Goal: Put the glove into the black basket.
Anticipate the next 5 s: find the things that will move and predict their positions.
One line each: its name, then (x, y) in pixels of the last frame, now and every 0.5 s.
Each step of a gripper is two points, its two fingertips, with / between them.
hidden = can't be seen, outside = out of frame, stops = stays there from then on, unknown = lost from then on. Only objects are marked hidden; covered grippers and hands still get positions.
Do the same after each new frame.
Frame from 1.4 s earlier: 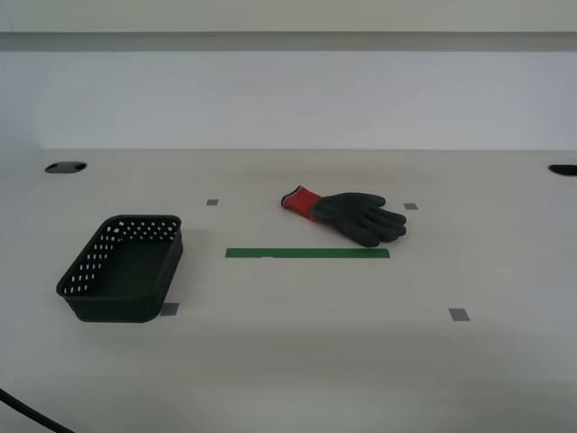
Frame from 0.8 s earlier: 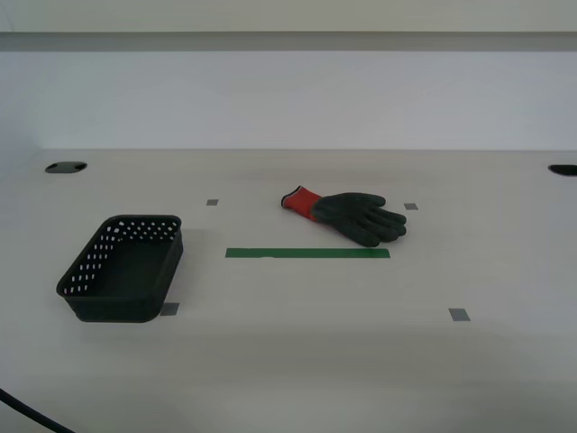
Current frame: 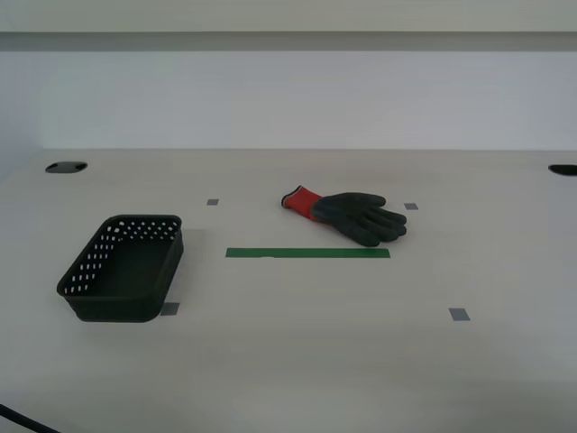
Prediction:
dark work glove with red cuff: (348, 215) (348, 215) (348, 215) (348, 215) (348, 215) (348, 215) (347, 215) (347, 208) (348, 160) (324, 94) (236, 27)
robot's left gripper: outside (316, 64)/(316, 64) (359, 131)/(359, 131) (347, 197)/(347, 197) (364, 207)/(364, 207) (332, 211)/(358, 222) (333, 223)/(350, 232) (343, 215)/(343, 215) (328, 177)/(328, 177) (308, 95)/(308, 95) (221, 4)/(222, 4)

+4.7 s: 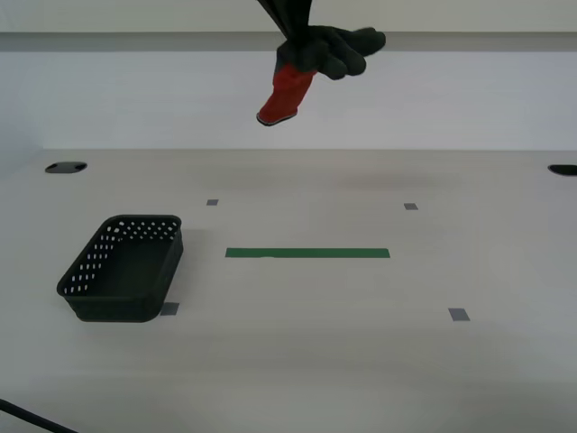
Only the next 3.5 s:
dark work glove with red cuff: (314, 65) (196, 79) (104, 198) (117, 218) (113, 249) (112, 253) stops
robot's left gripper: (296, 43)/(297, 43) (155, 24)/(156, 24) (87, 171)/(87, 171) (101, 217)/(101, 217) (88, 219)/(113, 220) (102, 217)/(103, 217) stops

